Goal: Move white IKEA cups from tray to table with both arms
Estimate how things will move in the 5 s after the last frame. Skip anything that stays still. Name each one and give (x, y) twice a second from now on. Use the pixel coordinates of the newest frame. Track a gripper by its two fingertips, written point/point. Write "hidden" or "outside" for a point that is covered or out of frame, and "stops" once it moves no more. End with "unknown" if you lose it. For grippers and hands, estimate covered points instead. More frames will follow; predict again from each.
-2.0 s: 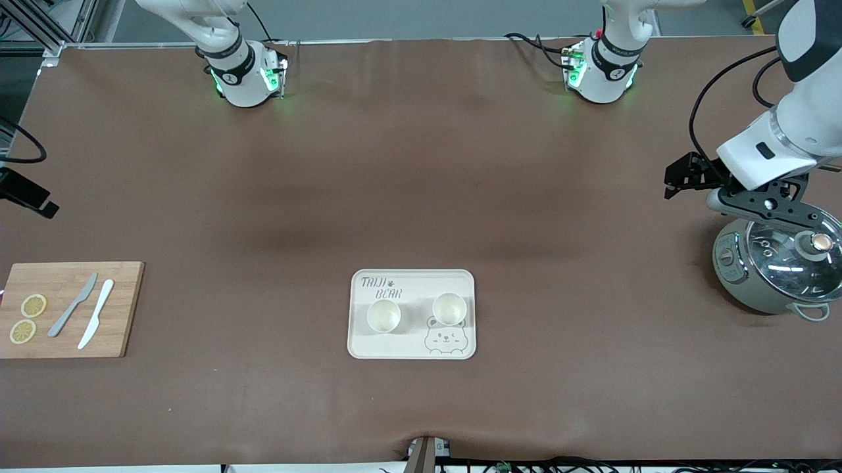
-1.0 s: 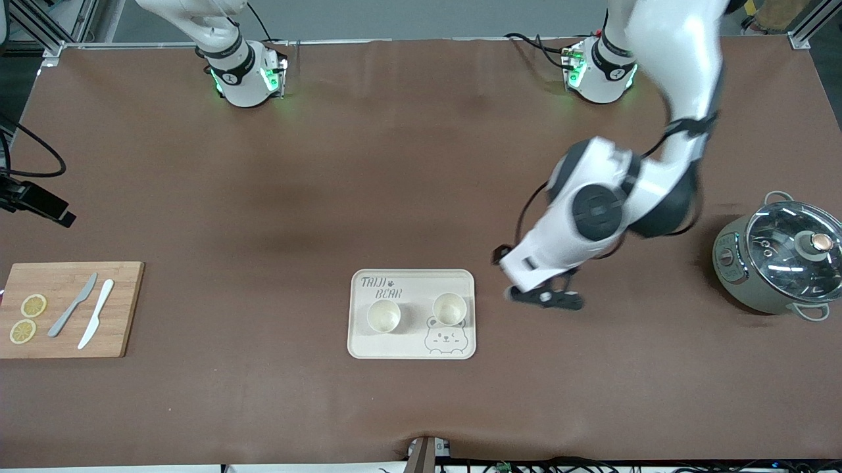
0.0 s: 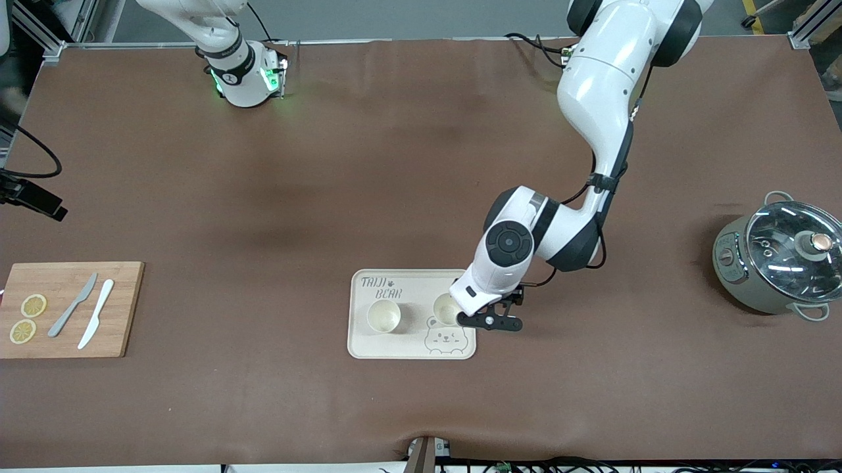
white cup: (450, 310) (450, 310) (450, 310) hidden hidden hidden hidden (607, 261) (593, 271) stops
robot's left gripper: (463, 299)/(501, 303) (451, 301)/(489, 306) (453, 306)/(490, 310) (460, 307)/(479, 307) (472, 311)/(474, 311) (525, 290)/(527, 290) (605, 272)/(607, 273) (621, 268)/(622, 268) (608, 277)/(609, 278) stops
robot's right gripper: (10, 200)/(62, 215) (37, 211)/(86, 227) (170, 254)/(204, 278) (240, 279)/(272, 303) (292, 293)/(325, 312) (314, 295)/(348, 312) (332, 293)/(366, 309) (344, 295)/(378, 309) (348, 300)/(381, 313) (351, 303)/(382, 316) (354, 304)/(386, 316)

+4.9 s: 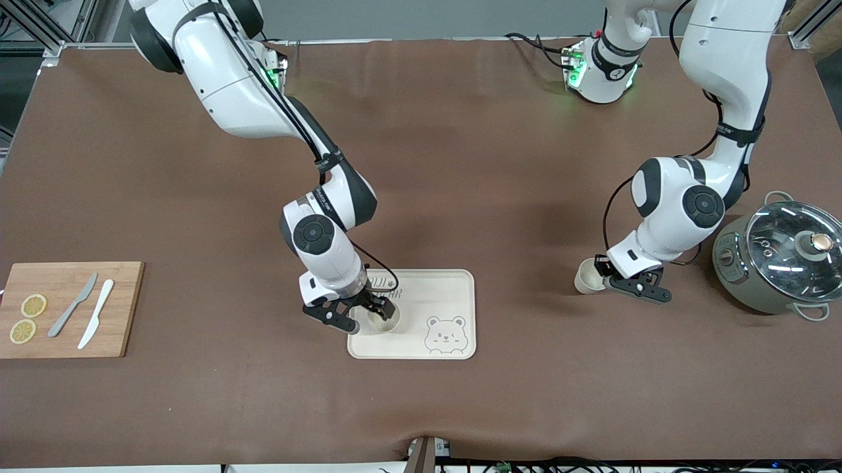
white cup: (383, 317) (383, 317) (383, 317) (374, 315) (354, 312) (334, 309) (254, 290) (134, 261) (154, 282) (174, 301) (196, 311)
robot's left gripper: (605, 282)/(607, 282) (601, 283)/(607, 285) (593, 267)/(626, 279) (606, 286)/(649, 293) (628, 285)/(673, 288) (663, 237)/(714, 243) (706, 190)/(761, 197) (712, 187)/(768, 193) (707, 189)/(766, 196) (696, 199)/(753, 207) (691, 204)/(748, 212)
robot's right gripper: (353, 304)/(385, 316) (355, 304)/(387, 315) (355, 306)/(385, 317) (369, 312)/(374, 314) (369, 314)/(370, 315) (351, 312)/(352, 313) (218, 271)/(220, 271) (112, 261)/(113, 261) (138, 289)/(139, 290) (159, 302)/(160, 302) (182, 312)/(183, 312)

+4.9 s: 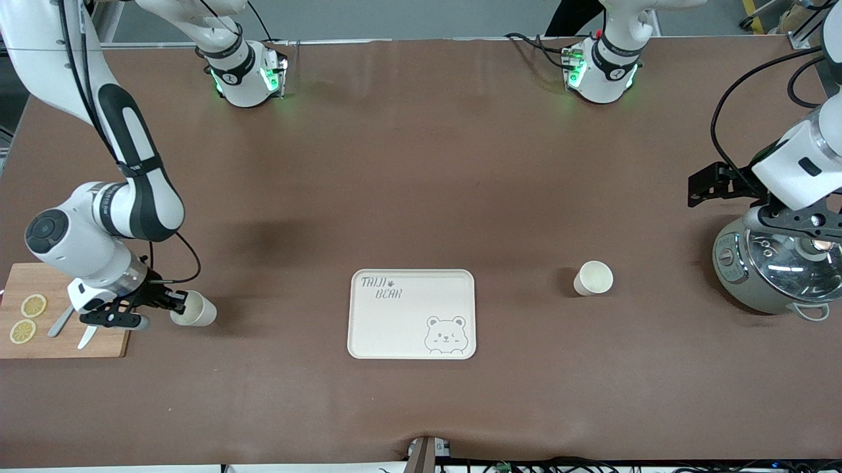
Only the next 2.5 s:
robot's right gripper: (179, 311)/(181, 311) (188, 316)/(189, 316) (193, 319)/(194, 319) (182, 319)/(199, 320) (115, 294)/(152, 298) (30, 225)/(77, 229)

